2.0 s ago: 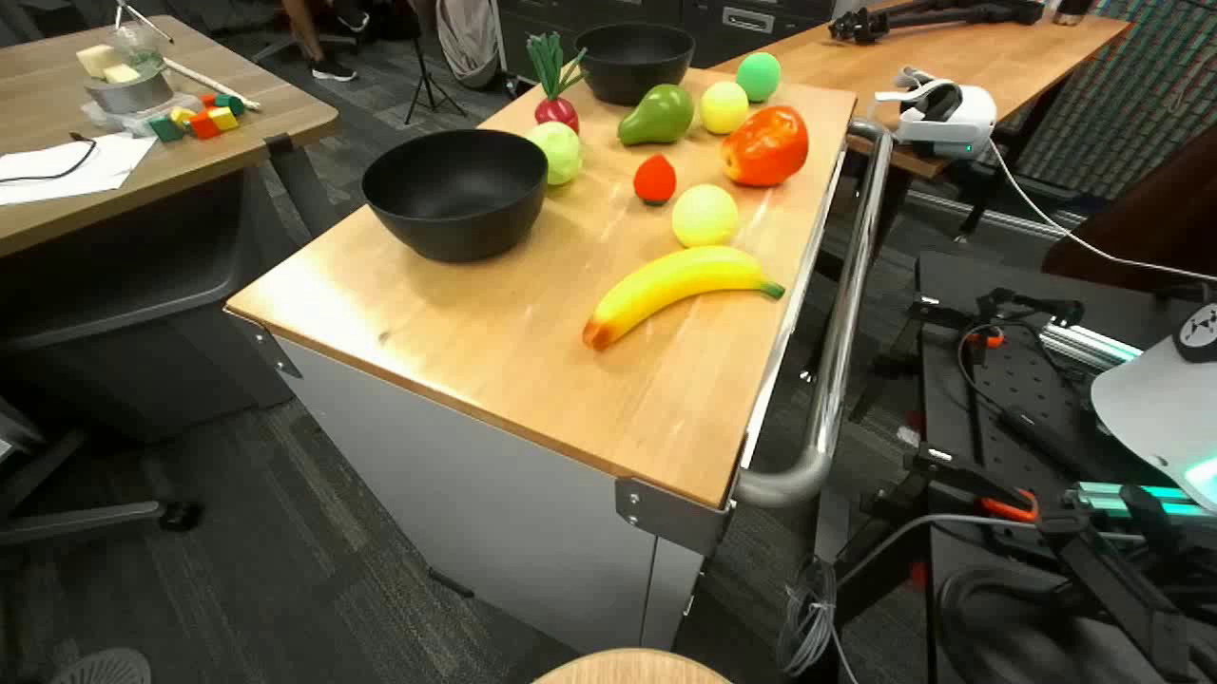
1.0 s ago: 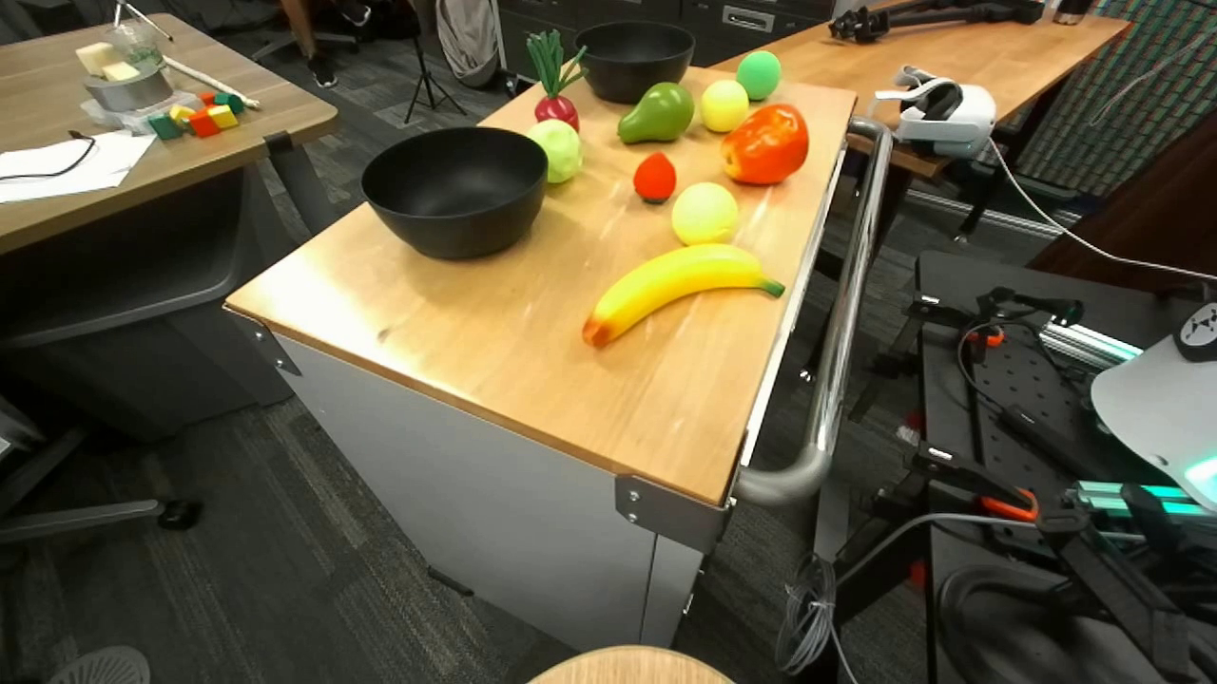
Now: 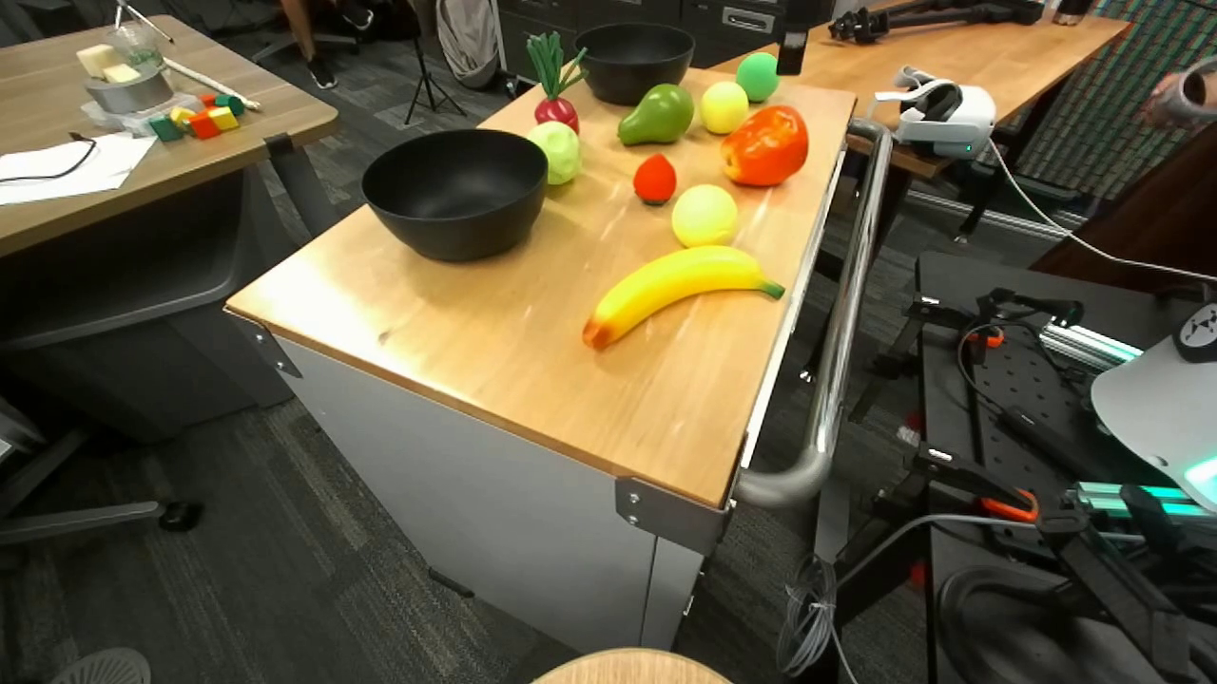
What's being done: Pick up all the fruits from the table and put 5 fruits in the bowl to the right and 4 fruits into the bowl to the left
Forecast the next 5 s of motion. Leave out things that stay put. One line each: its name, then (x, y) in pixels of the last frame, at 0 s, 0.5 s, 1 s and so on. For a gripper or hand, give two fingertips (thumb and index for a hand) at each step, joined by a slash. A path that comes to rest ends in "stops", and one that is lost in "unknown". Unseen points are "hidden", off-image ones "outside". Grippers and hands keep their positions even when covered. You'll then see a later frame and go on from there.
red-orange mango: (766, 146) (766, 146) (766, 148) (734, 131) (642, 73) (550, 15) (456, 111) (442, 155) (440, 172) stops
human hand: (1187, 80)/(1173, 120) outside outside outside outside (976, 4)/(949, 25) (987, 14)/(955, 50) outside outside outside (1199, 26)/(1187, 65)
gripper: (785, 46)/(787, 77) (789, 85)/(790, 116) (760, 121)/(759, 160) (767, 153)/(766, 185) (721, 90)/(720, 111) (567, 28)/(555, 30) (473, 135)/(453, 155) (455, 135)/(430, 156) outside outside outside/(553, 3)

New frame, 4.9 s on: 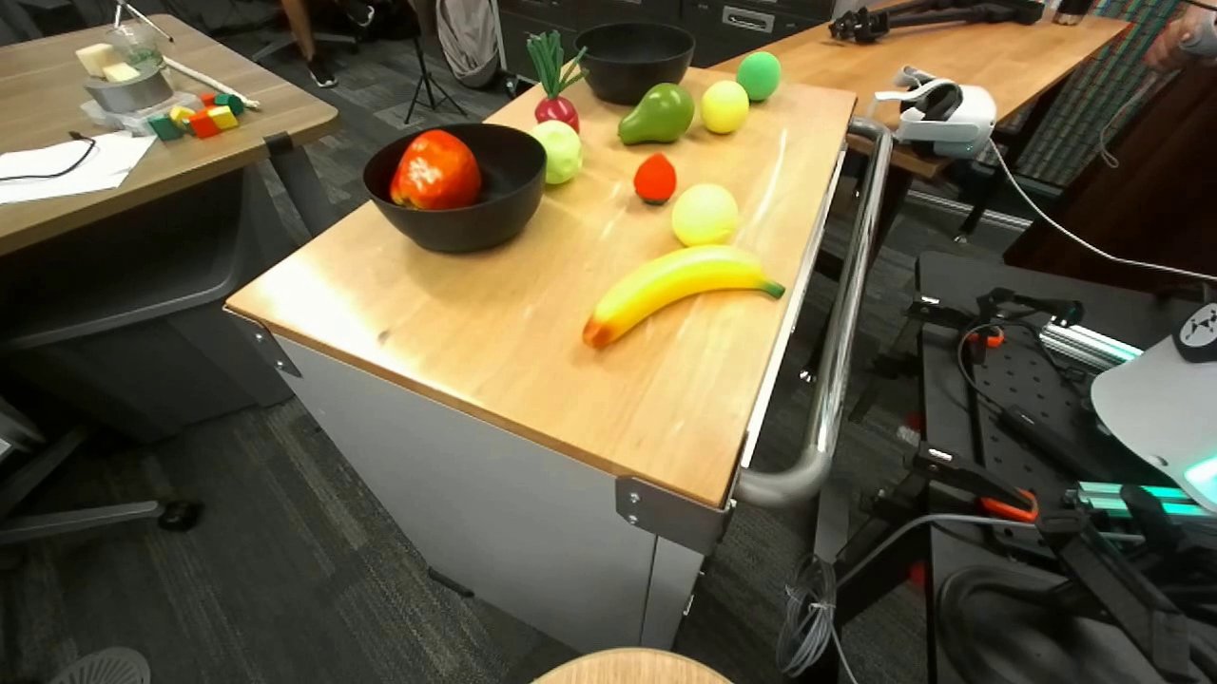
red radish with green leaves: (555, 95) (555, 95) (556, 79) (560, 41) (563, 2) (614, 1) (641, 1) (631, 30) stops
human hand: (1202, 23)/(1190, 61) (1180, 50)/(1167, 89) (1168, 66)/(1152, 106) outside outside outside (1175, 10)/(1163, 45) outside outside outside outside
gripper: outside (569, 11)/(565, 40) (561, 55)/(557, 69) (540, 85)/(540, 86) outside outside outside outside outside outside outside

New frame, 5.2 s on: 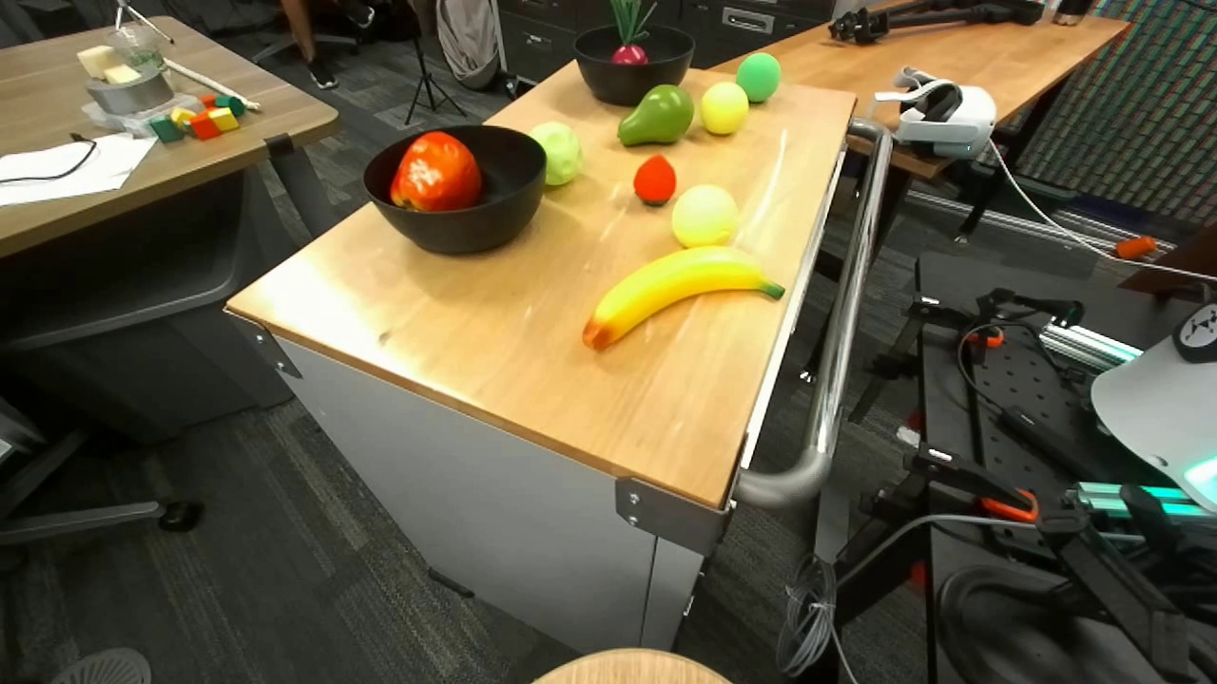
human hand: outside outside outside outside outside (1178, 110)/(1165, 148) (1162, 126)/(1147, 166) (1163, 140)/(1146, 179) (1165, 139)/(1148, 177) (1166, 130)/(1150, 169) (1168, 122)/(1152, 161)
gripper: outside outside outside outside outside (610, 45)/(638, 76) (559, 95)/(592, 131) (543, 114)/(579, 149) (536, 131)/(573, 166) (531, 137)/(569, 171) (540, 149)/(563, 171)

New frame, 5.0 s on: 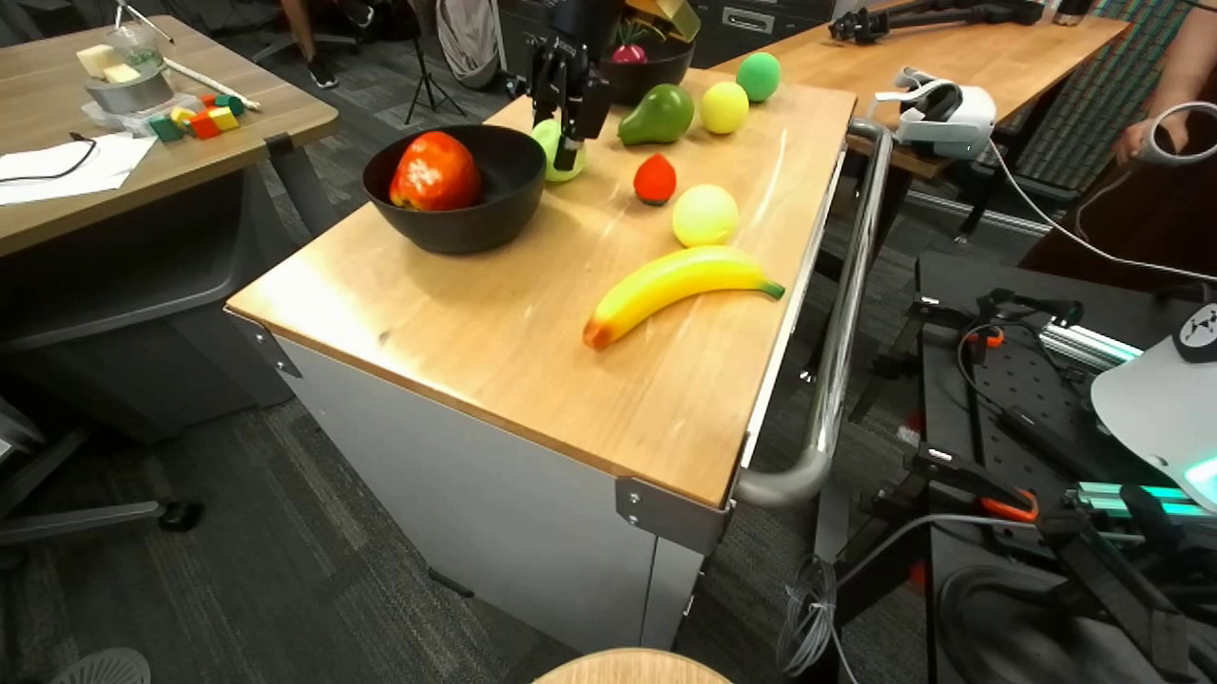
pale green cabbage: (557, 150) hidden hidden hidden (639, 14) (623, 46) (614, 65) stops
human hand: (1168, 122)/(1152, 161) (1161, 88)/(1145, 124) (1155, 54)/(1138, 87) (1156, 53)/(1139, 86) (1160, 66)/(1143, 101) outside outside outside outside outside outside
gripper: (540, 149)/(563, 171) (540, 95)/(558, 109) outside outside (644, 2)/(653, 11) outside outside (642, 0)/(680, 18) (666, 77)/(708, 97) (648, 73)/(695, 106) (644, 65)/(688, 104)

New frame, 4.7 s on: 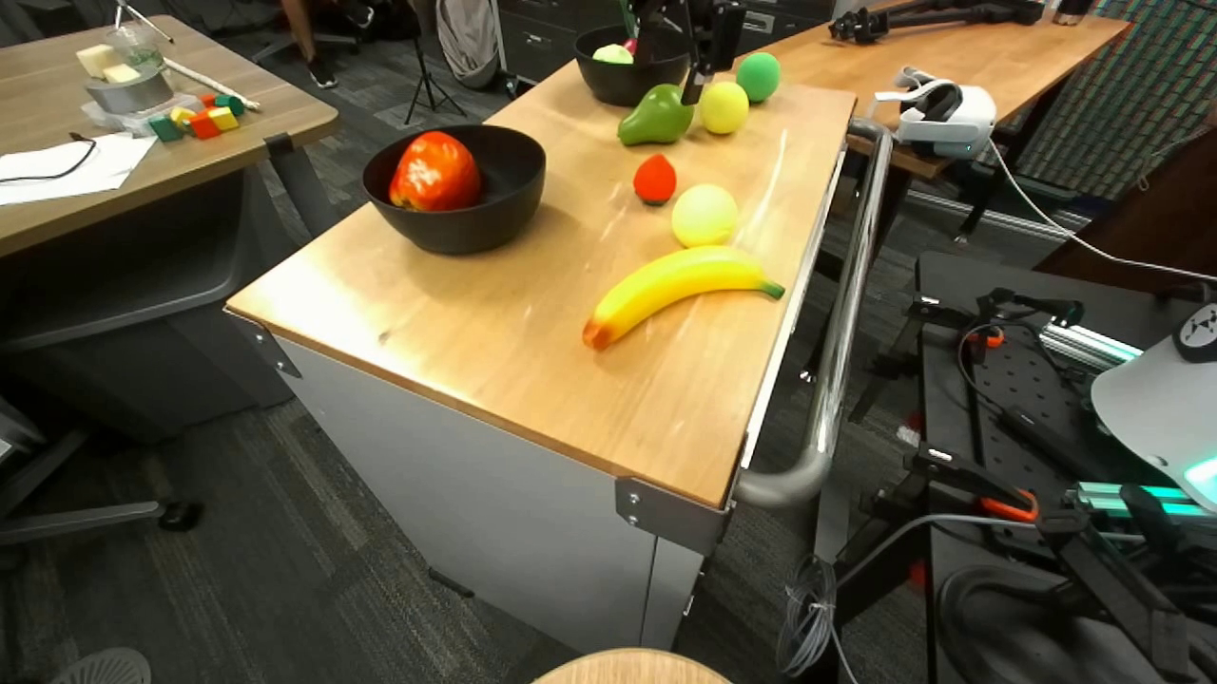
green pear: (658, 116) (658, 116) (659, 118) (660, 121) (598, 38) (526, 74) (498, 159) (488, 186) stops
human hand: outside (1215, 127)/(1209, 161) (1215, 89)/(1208, 126) (1215, 41)/(1206, 83) (1170, 55)/(1154, 96) (1151, 124)/(1136, 162) (1175, 84)/(1160, 126) outside outside outside outside
gripper: (641, 67)/(687, 104) (654, 72)/(694, 110) (655, 102)/(692, 138) (650, 125)/(679, 152) (605, 66)/(649, 82) (520, 94)/(569, 111) (500, 146)/(553, 169) (482, 86)/(552, 111) outside (664, 82)/(735, 94) (680, 198)/(754, 219)

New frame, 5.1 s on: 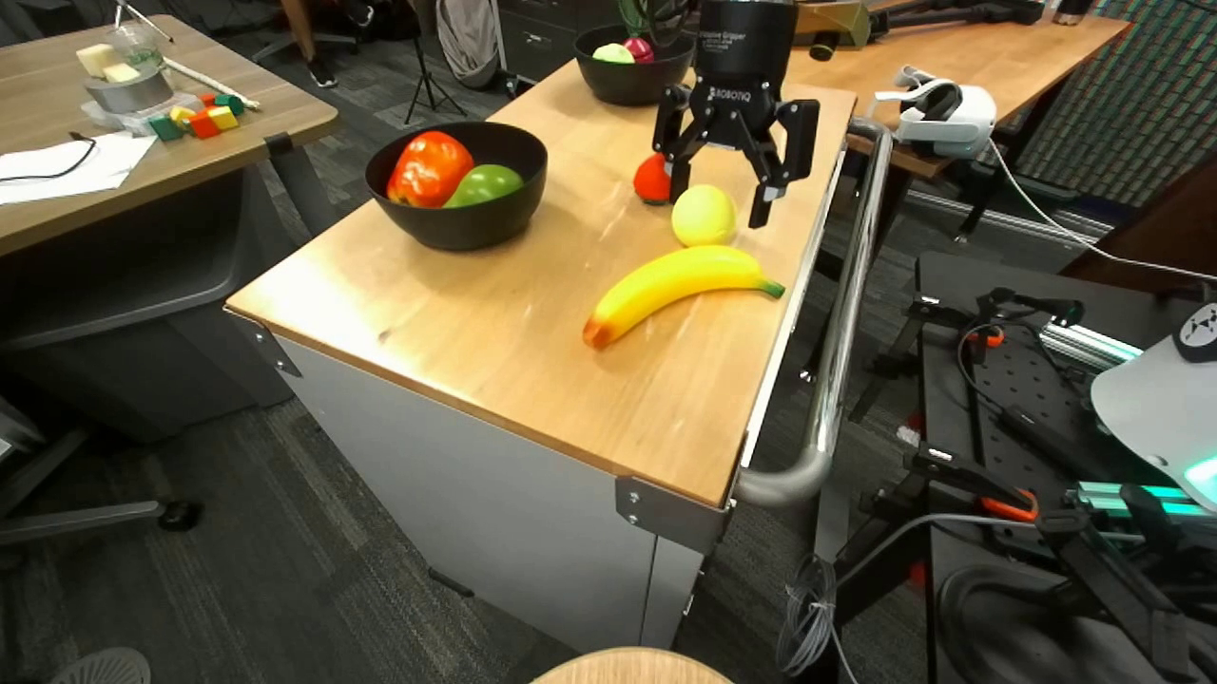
round yellow lemon: (705, 217) (711, 218) (600, 113) (516, 62) (502, 135) (498, 146) stops
human hand: outside outside outside (1144, 101)/(1131, 140) (1160, 77)/(1151, 115) (1190, 27)/(1182, 61) outside outside outside outside outside
gripper: (681, 207)/(755, 229) (689, 233)/(737, 249) (584, 111)/(626, 134) (483, 73)/(521, 100) (464, 98)/(510, 132) (469, 30)/(522, 72) outside/(651, 6) outside/(676, 22) (677, 44)/(718, 73) (707, 47)/(756, 77) (696, 79)/(746, 108)

